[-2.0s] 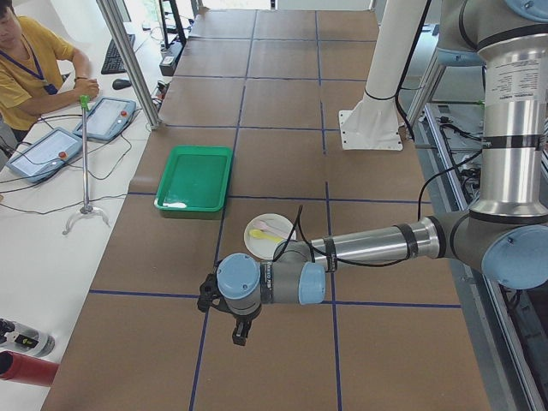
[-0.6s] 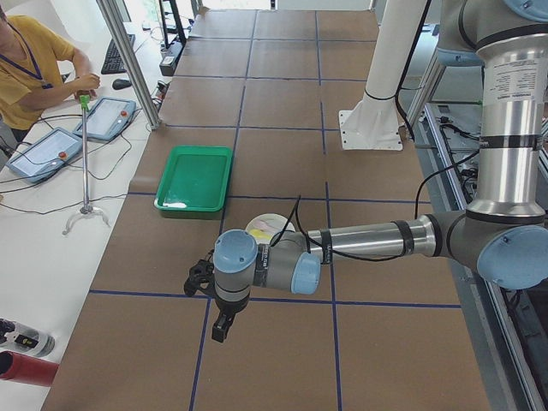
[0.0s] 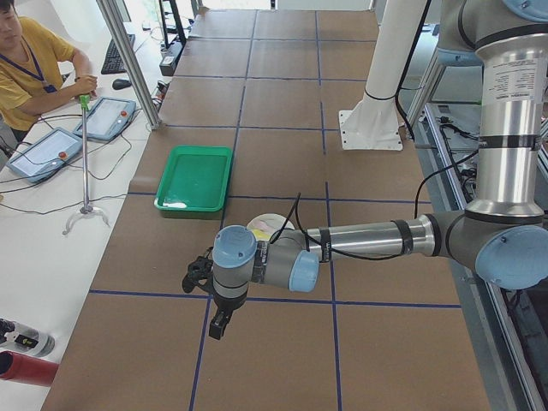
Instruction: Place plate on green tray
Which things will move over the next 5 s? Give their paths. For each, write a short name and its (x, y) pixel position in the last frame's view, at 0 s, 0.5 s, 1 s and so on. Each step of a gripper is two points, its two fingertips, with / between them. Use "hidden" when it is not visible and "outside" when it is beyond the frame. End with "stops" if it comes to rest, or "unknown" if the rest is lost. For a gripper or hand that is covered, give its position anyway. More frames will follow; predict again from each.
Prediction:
white plate with utensils: (270, 236) (270, 236) (270, 236) (270, 236) (270, 236) (270, 236) (270, 236) (272, 234) (271, 231) (268, 228) (254, 217)
black robot gripper: (211, 336)/(219, 338) (218, 296)/(225, 297) (223, 267)/(231, 268) (228, 262)/(235, 262) (236, 262)/(243, 263) (243, 262)/(250, 264) (251, 263)/(258, 265) (254, 260)/(261, 262) (253, 258)/(260, 259) (251, 256)/(258, 257) (238, 245)/(245, 246)

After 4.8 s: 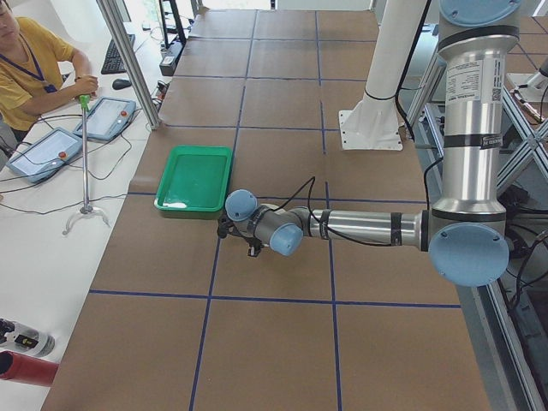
white plate with utensils: (267, 226) (240, 208) (213, 190) (199, 180) stops
black robot gripper: (250, 255)/(257, 256) (225, 235)/(232, 236) (200, 214)/(207, 215) (188, 203)/(195, 204) (188, 201)/(195, 202) (188, 200)/(195, 200) (184, 207)/(191, 208) (175, 229)/(182, 230) (196, 265)/(203, 266) (228, 307)/(236, 307) (252, 336)/(260, 336)

